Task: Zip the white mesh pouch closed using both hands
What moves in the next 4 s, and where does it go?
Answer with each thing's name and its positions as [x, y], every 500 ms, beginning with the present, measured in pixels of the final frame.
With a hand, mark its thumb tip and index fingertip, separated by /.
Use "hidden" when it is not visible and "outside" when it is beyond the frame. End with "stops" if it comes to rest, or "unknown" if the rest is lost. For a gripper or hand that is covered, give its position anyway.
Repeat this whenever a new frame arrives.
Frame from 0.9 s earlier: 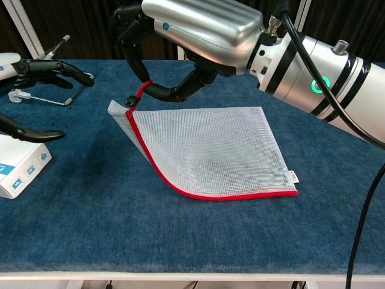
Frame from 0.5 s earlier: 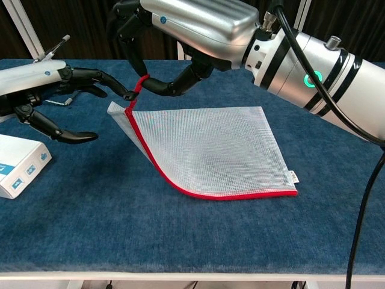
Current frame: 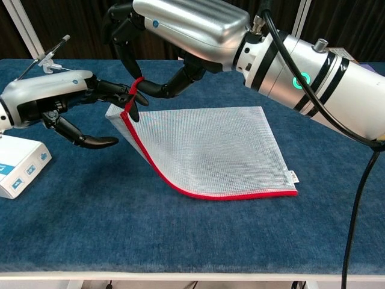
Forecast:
white mesh pouch with red zipper: [200, 148] [200, 148] [199, 147] [191, 136] [181, 126] [171, 118] [168, 114] [171, 121] [176, 138]
left robot hand: [117, 141]/[137, 120] [122, 143]/[132, 126] [122, 135]/[124, 124] [113, 106]/[115, 99] [99, 84]/[101, 81] [82, 79]/[86, 77] [77, 84]/[81, 80] [81, 93]/[84, 87] [77, 120]/[88, 83]
right robot hand: [138, 85]/[140, 78] [137, 88]/[139, 81] [140, 91]/[142, 84] [147, 95]/[149, 89] [168, 103]/[170, 97] [236, 129]/[238, 122] [300, 148]/[303, 142] [312, 155]/[314, 149] [318, 163]/[287, 116]

